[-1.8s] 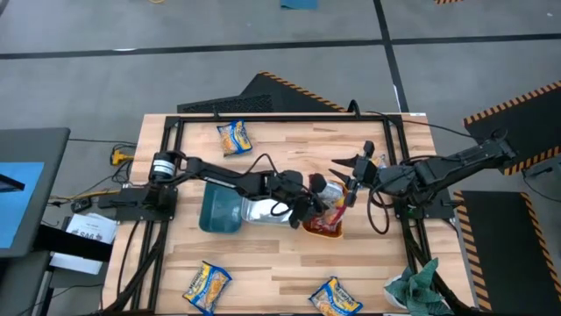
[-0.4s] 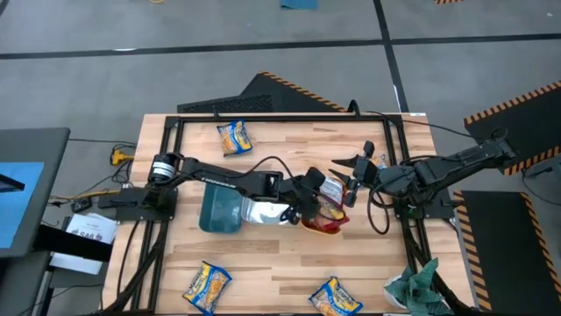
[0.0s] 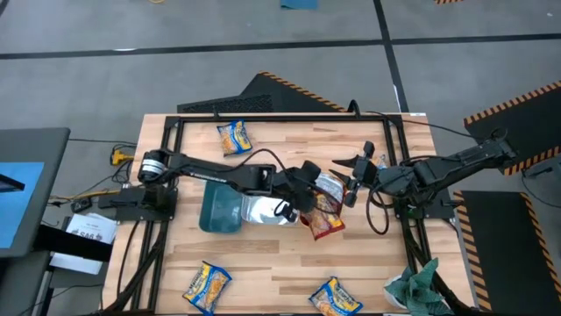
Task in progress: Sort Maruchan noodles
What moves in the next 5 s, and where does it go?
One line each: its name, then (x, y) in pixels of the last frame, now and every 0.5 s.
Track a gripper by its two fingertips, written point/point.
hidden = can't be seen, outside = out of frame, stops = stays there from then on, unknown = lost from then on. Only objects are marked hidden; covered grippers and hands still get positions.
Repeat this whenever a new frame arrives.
red noodle packet with orange picture: (322, 217) (322, 217) (322, 217) (322, 217) (323, 222) (327, 235) (329, 240) stops
red noodle packet with white label: (326, 194) (325, 193) (325, 193) (325, 193) (324, 198) (326, 209) (327, 213) (327, 213) (323, 213) stops
orange plastic container: (324, 205) (324, 205) (324, 205) (324, 205) (324, 208) (326, 218) (327, 222) stops
robot's left gripper: (322, 189)/(318, 197) (281, 181)/(279, 187) (255, 183)/(255, 183) (249, 176)/(249, 176) (249, 177)/(249, 177) (249, 178)/(249, 178) (249, 179)/(249, 179) (249, 178)/(249, 178) (249, 178)/(249, 178) (247, 169)/(247, 169) (236, 133)/(240, 138)
robot's right gripper: (329, 170)/(333, 161) (330, 174)/(333, 166) (320, 161)/(320, 161) (320, 162)/(320, 162) (312, 177)/(313, 177) (313, 191)/(313, 191) (349, 202)/(349, 202) (350, 217)/(350, 216) (342, 213)/(342, 213) (341, 193)/(341, 193) (333, 169)/(334, 169)

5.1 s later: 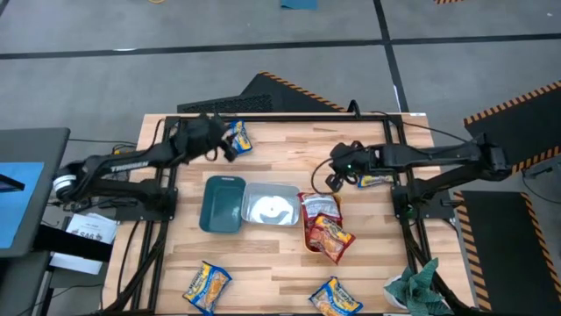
blue noodle packet: (234, 138) (234, 138) (234, 137) (234, 135) (232, 127) (223, 165) (220, 189) (223, 197) (225, 204) stops
robot's left gripper: (234, 127)/(239, 132) (237, 122)/(246, 128) (235, 132)/(245, 136) (237, 135)/(238, 136) (236, 119)/(236, 119) (224, 176)/(224, 176) (226, 197)/(226, 197) (225, 203)/(225, 203) (232, 199)/(229, 203) (230, 212)/(228, 223) (215, 258)/(220, 267)
robot's right gripper: (329, 166)/(329, 165) (319, 159)/(319, 158) stops

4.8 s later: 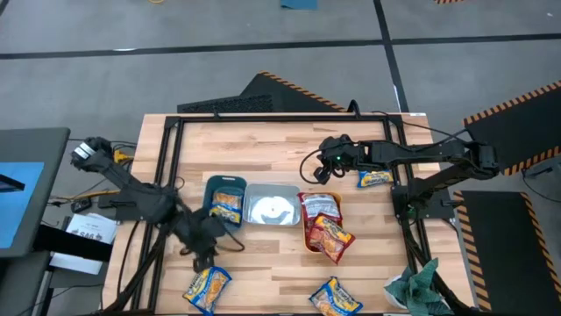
blue noodle packet: (207, 288) (206, 289) (205, 290) (202, 280) (214, 261) (224, 199) (224, 193) stops
robot's left gripper: (218, 244)/(219, 255) (205, 279)/(211, 287) (204, 274)/(212, 281) (203, 260)/(203, 261) (221, 262)/(221, 262) (218, 188)/(218, 188) (222, 185)/(222, 185) (225, 188)/(225, 188) (232, 175)/(233, 183) (253, 167)/(253, 178) (240, 156)/(242, 165)
robot's right gripper: (317, 157)/(317, 157) (317, 154)/(317, 153) (318, 143)/(318, 142) (318, 143)/(319, 142) (316, 145)/(317, 144) (313, 152)/(314, 151) (314, 154)/(315, 153) (314, 153)/(315, 153) (314, 153)/(315, 152) (338, 152)/(345, 147) (362, 163)/(374, 158)

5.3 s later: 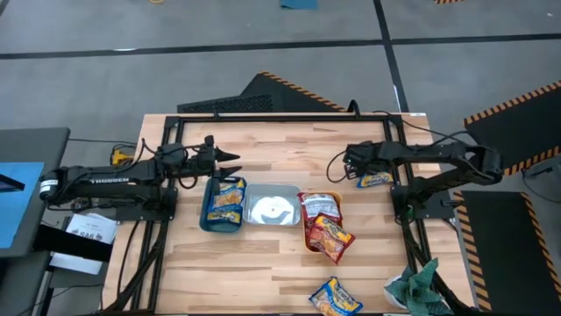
blue noodle packet: (373, 171) (374, 169) (349, 160) (309, 164) (257, 192) (228, 218) (226, 221) stops
robot's left gripper: (240, 156)/(242, 166) (240, 156)/(242, 165) (234, 147)/(236, 156) (227, 145)/(229, 155) (226, 144)/(229, 153) (226, 144)/(229, 153) (227, 144)/(229, 153) (227, 144)/(229, 153) (230, 160)/(231, 169) (241, 201)/(241, 201) (229, 259)/(229, 259)
robot's right gripper: (361, 168)/(373, 165) (365, 169)/(373, 167) (356, 160)/(356, 160) (305, 150)/(305, 150) (252, 199)/(252, 199) (225, 219)/(225, 219) (220, 210)/(220, 208) (229, 201)/(228, 189) (264, 185)/(264, 181) (295, 169)/(295, 168) (297, 165)/(298, 164)

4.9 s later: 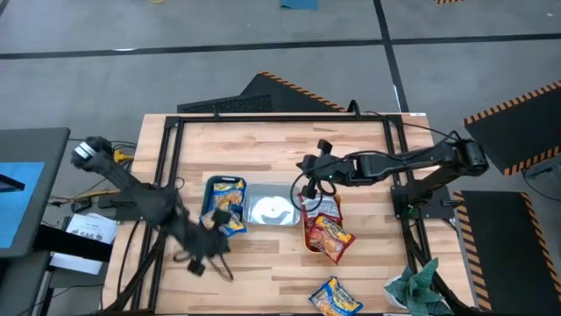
teal plastic container: (223, 205) (223, 205) (224, 194) stops
blue noodle packet: (223, 225) (223, 223) (219, 208) (220, 202) stops
robot's left gripper: (231, 250)/(231, 250) (222, 248)/(222, 248) (208, 221)/(208, 221) (214, 219)/(214, 219) (215, 215)/(215, 215) (229, 210)/(229, 210) (245, 197)/(245, 197) (246, 193)/(246, 193) (235, 225)/(235, 225) (219, 243)/(219, 243) (217, 247)/(217, 247)
robot's right gripper: (297, 165)/(297, 164) (297, 164)/(297, 163) (297, 162)/(298, 161) (297, 162)/(298, 161) (297, 163)/(297, 162) (311, 167)/(311, 166) (320, 187)/(321, 184) (321, 242)/(322, 230) (328, 297)/(338, 285) (321, 300)/(335, 291) (326, 301)/(341, 293)

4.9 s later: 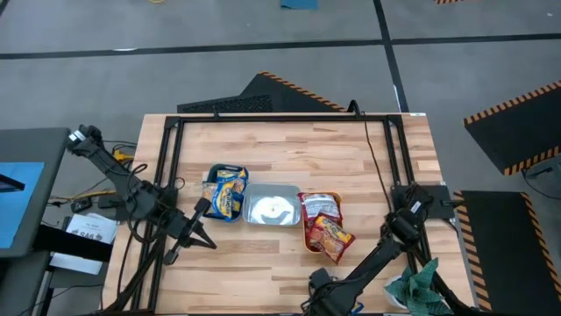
blue noodle packet: (337, 300) (342, 300) (336, 292) (323, 279) (325, 284) (325, 284) (326, 284) (327, 283) (328, 282) (323, 282) (274, 262)
robot's left gripper: (216, 248)/(216, 248) (216, 243)/(216, 243) (204, 207)/(204, 207) stops
robot's right gripper: (326, 301)/(341, 293) (329, 297)/(339, 291) (333, 293)/(333, 293) (309, 282)/(309, 282) (298, 286)/(301, 282) (307, 287)/(316, 270) (310, 291)/(317, 273) (313, 292)/(320, 274) (316, 288)/(322, 274) (319, 281)/(319, 281) (276, 272)/(277, 271)

